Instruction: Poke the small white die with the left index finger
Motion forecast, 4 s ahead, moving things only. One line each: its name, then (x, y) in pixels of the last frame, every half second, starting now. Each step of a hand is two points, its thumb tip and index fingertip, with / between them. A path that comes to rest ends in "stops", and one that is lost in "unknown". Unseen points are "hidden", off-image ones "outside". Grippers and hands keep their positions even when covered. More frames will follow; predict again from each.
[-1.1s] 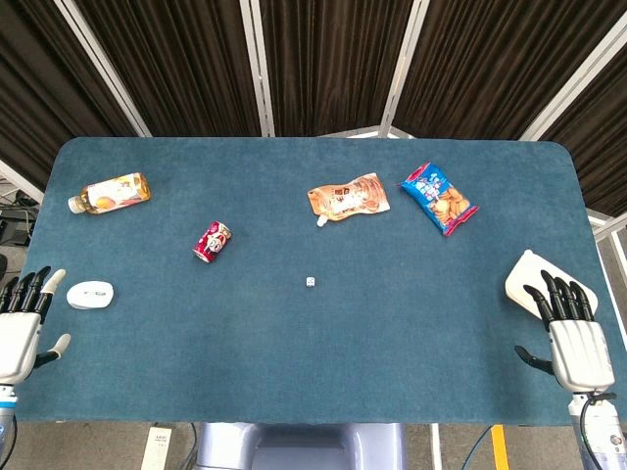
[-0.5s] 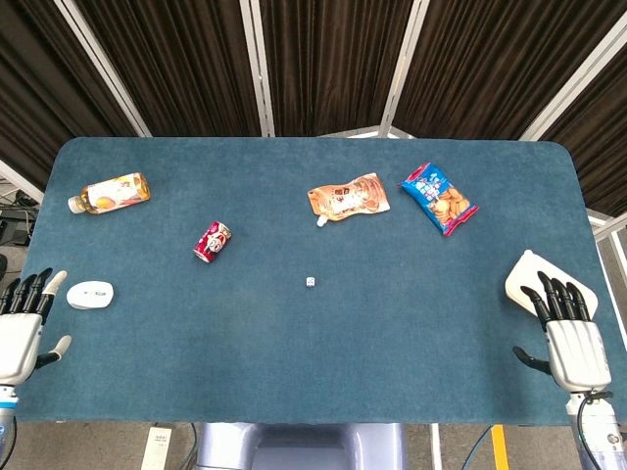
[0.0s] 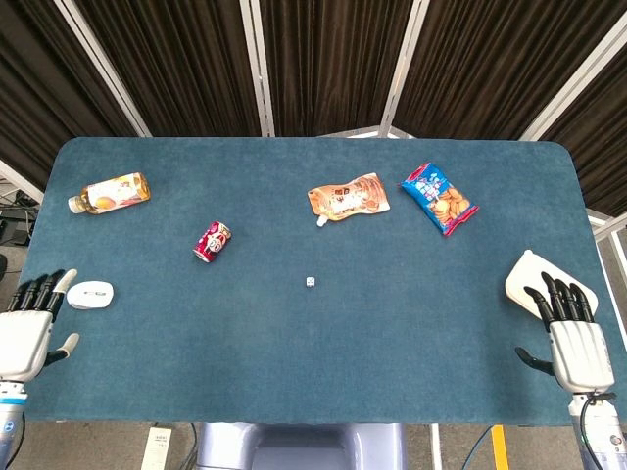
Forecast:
left hand: (76, 336)/(74, 271) (131, 310)/(142, 260) (217, 306)/(234, 265) (268, 310)/(286, 273) (292, 315)/(311, 280) (295, 318)/(312, 282) (294, 329)/(312, 294) (283, 334)/(303, 295) (250, 321)/(273, 270)
right hand: (516, 349)/(525, 287) (517, 347)/(528, 284) (524, 342)/(542, 279) (530, 339)/(553, 276) (535, 338)/(559, 274) (537, 337)/(563, 273) stops

